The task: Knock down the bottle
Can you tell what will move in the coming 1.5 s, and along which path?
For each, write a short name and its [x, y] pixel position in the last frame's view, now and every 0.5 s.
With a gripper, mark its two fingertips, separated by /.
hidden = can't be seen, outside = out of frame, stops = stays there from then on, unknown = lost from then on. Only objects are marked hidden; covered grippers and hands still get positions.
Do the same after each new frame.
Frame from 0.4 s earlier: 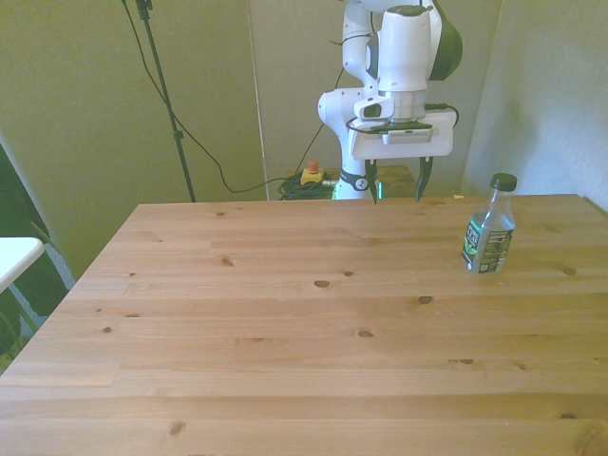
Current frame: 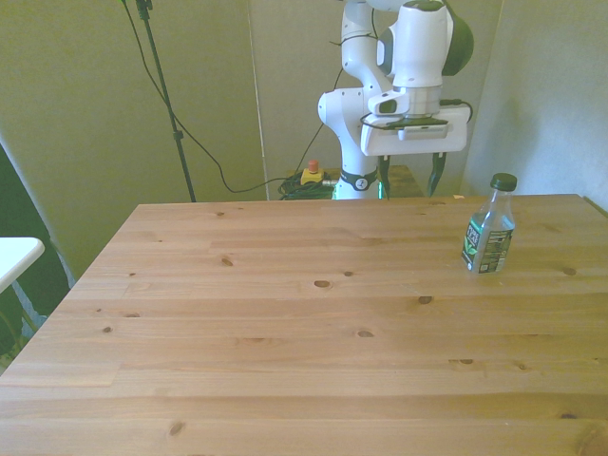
robot gripper: [389, 199]/[429, 197] [438, 175]/[469, 174] [466, 182]/[481, 181] [486, 187]/[489, 187]

